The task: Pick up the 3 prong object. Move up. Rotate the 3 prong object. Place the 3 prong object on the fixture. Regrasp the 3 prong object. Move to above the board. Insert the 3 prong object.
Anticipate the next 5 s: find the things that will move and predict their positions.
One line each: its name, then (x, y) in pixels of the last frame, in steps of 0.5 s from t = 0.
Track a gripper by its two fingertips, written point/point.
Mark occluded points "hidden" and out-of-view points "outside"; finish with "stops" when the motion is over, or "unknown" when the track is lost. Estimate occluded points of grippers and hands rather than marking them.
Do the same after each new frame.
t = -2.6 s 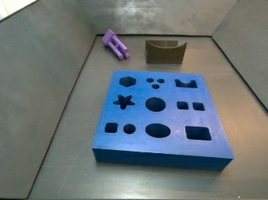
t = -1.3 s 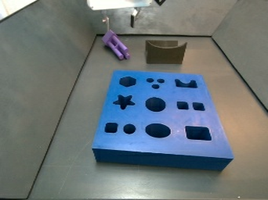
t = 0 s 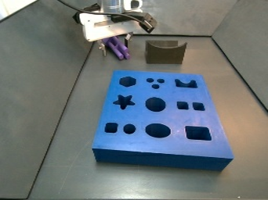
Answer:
purple 3 prong object: (115, 44) (115, 43) (114, 43) (115, 37) (117, 27) (118, 16) (119, 16) (121, 17) (123, 18) stops
gripper: (127, 49)/(107, 55) (122, 50)/(113, 53) (122, 50)/(113, 52) (123, 46)/(114, 48) (124, 35)/(114, 37) (125, 23)/(115, 25) (125, 24)/(115, 25) (125, 25)/(115, 24) (125, 26)/(116, 24) (123, 26)/(117, 23) (122, 27)/(119, 23)

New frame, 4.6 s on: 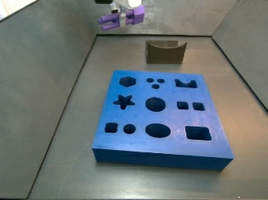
purple 3 prong object: (124, 17) (125, 18) (124, 20) (125, 21) (124, 22) (122, 22) (120, 22) (119, 30) (118, 39) (119, 49) (119, 50)
gripper: (123, 26)/(117, 23) (121, 27)/(119, 23) (119, 27)/(121, 23) (118, 27)/(122, 23) (116, 26)/(124, 23) (115, 26)/(125, 23) (115, 25)/(126, 24) (115, 29)/(125, 28) (115, 41)/(125, 40) (116, 49)/(125, 49) (110, 45)/(132, 43)

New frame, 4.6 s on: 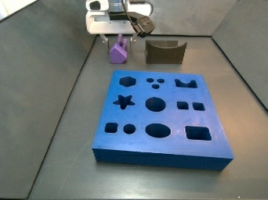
gripper: (111, 50)/(130, 50) (110, 42)/(132, 41) (109, 29)/(132, 28) (108, 28)/(131, 25) (110, 31)/(129, 24) (113, 32)/(126, 23) (117, 33)/(123, 23) (121, 33)/(119, 23) (125, 32)/(115, 24) (129, 31)/(112, 25) (131, 29)/(109, 26)

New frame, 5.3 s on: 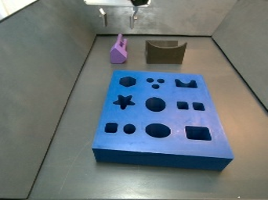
purple 3 prong object: (119, 50) (119, 50) (119, 50) (119, 50) (118, 49) (117, 40) (117, 29) (116, 15) (115, 4) (122, 1) (136, 1)
gripper: (132, 28)/(108, 27) (131, 29)/(108, 29) (131, 40)/(108, 40) (131, 49)/(109, 49) (126, 51)/(116, 51) (125, 40)/(115, 40) (126, 31)/(115, 32) (126, 18)/(114, 18) (125, 2)/(113, 2) outside (146, 0)/outside

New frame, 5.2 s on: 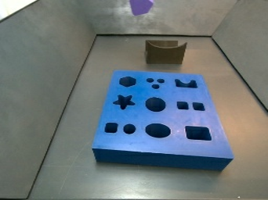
purple 3 prong object: (141, 2) (155, 3) (169, 2) (169, 2) (169, 1) (170, 12) (170, 30) (171, 39) stops
gripper: (151, 0)/outside (162, 2)/(149, 2) (174, 5)/(161, 6) (178, 5)/(165, 6) (178, 5)/(165, 6) (174, 25)/(162, 25) (172, 46)/(161, 46) (177, 48)/(156, 48) (183, 35)/(157, 34) (187, 17)/(159, 16) outside

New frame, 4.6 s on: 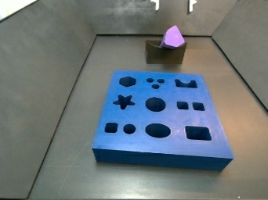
gripper: (189, 14)/(160, 13) outside outside outside outside outside outside (189, 4)/(159, 3) (185, 28)/(157, 28) (182, 45)/(156, 46) (176, 46)/(165, 46)

